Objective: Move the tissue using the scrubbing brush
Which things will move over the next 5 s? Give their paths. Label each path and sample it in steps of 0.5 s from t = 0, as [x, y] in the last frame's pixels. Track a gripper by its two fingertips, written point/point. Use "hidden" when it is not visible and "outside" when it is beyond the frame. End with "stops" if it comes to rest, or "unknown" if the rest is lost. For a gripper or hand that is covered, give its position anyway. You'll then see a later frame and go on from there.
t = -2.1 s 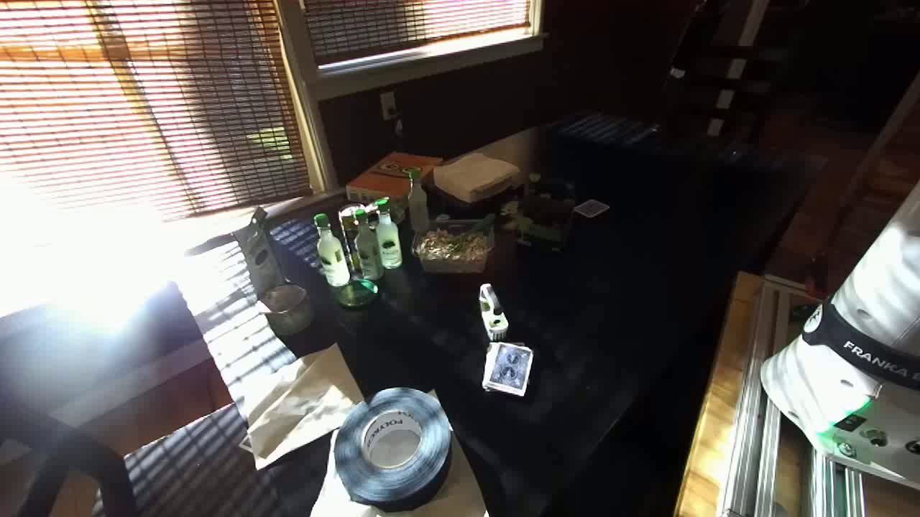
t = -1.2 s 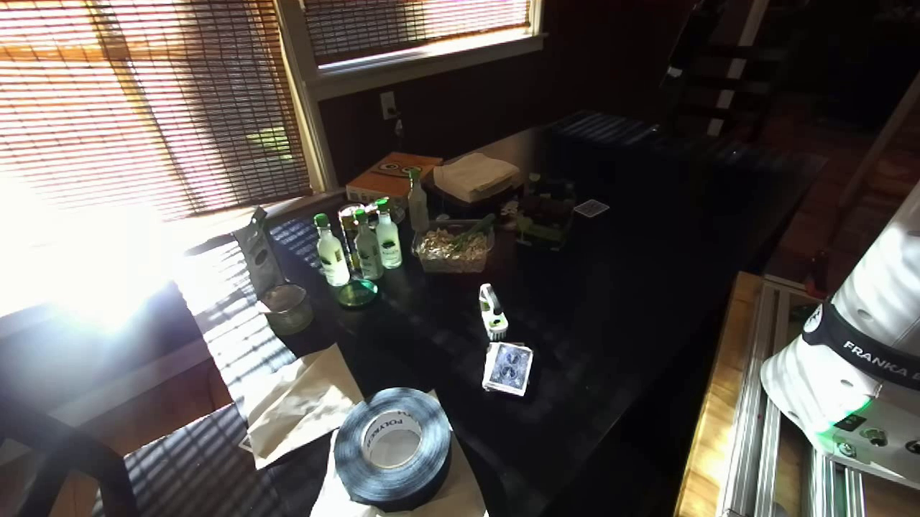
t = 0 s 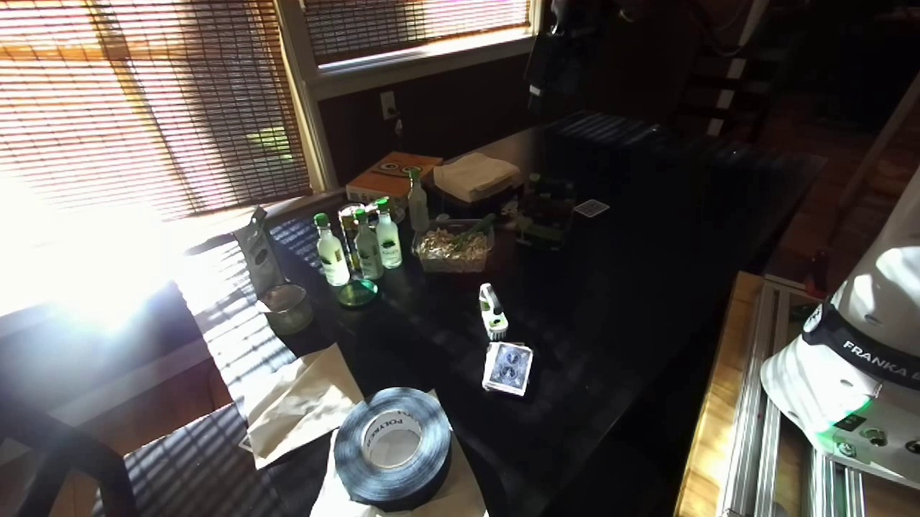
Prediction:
white and green scrubbing brush: [493, 312] [493, 312] [493, 312] [493, 312] [493, 312] [493, 312] [494, 312] [494, 311] [480, 304] [435, 293] [380, 287]
gripper: [567, 93]/[535, 109] [552, 165]/[506, 178] [544, 184]/[497, 194] [533, 233]/[483, 234] [537, 271]/[490, 272] [514, 286]/[467, 293] [518, 287]/[482, 295] [502, 294]/[489, 297] [484, 286]/[473, 289] [446, 272]/[436, 276] [415, 255]/[405, 260]

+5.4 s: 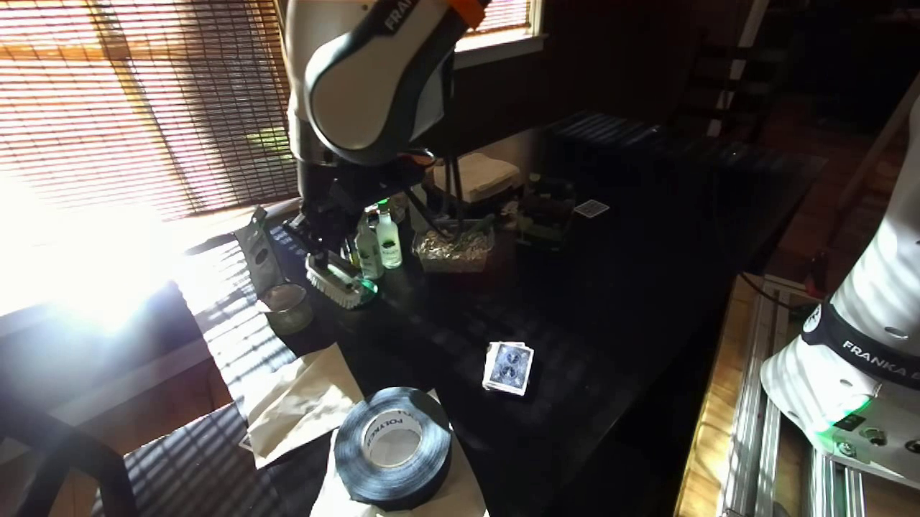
white and green scrubbing brush: [336, 283] [313, 294] [282, 303] [253, 324] [265, 357] [267, 378] [281, 395] [321, 386] [318, 368] [304, 348] [290, 331]
white paper tissue: [299, 404] [299, 404] [299, 404] [299, 404] [299, 404] [299, 404] [314, 395] [352, 373] [372, 364] [387, 357] [401, 352]
blue-backed playing card: [269, 435] [269, 435] [269, 435] [269, 435] [269, 435] [269, 435] [279, 428] [304, 411] [316, 404] [326, 399] [333, 395]
gripper: [334, 259]/[324, 265] [308, 280]/[297, 287] [280, 277]/[269, 283] [243, 301]/[231, 309] [264, 338]/[252, 347] [266, 341]/[254, 350] [264, 394]/[251, 403] [310, 366]/[298, 374] [362, 330]/[352, 339] [301, 300]/[290, 309] [288, 310]/[276, 319]

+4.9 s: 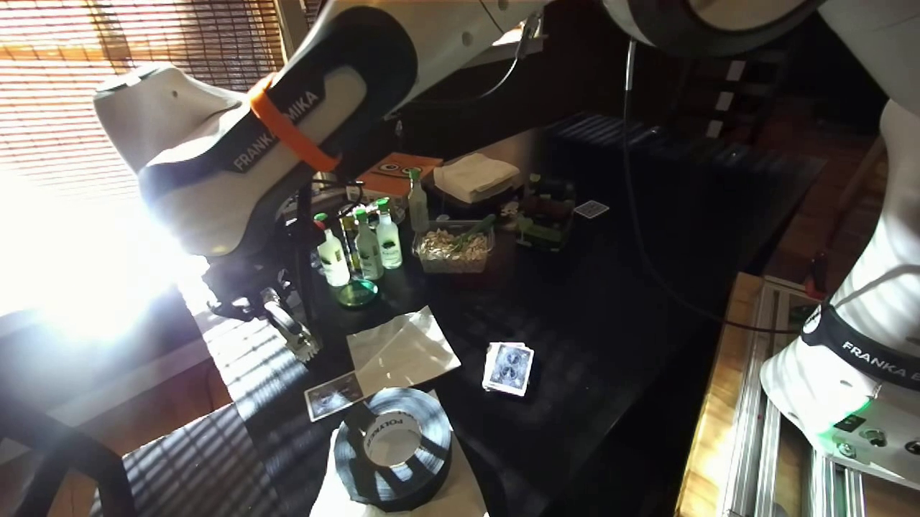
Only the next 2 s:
white and green scrubbing brush: [292, 330] [281, 336] [270, 342] [261, 348] [280, 357]
gripper: [288, 311]/[277, 319] [280, 290]/[268, 298] [265, 300]/[253, 307] [259, 331]/[247, 339] [274, 327]/[240, 349]

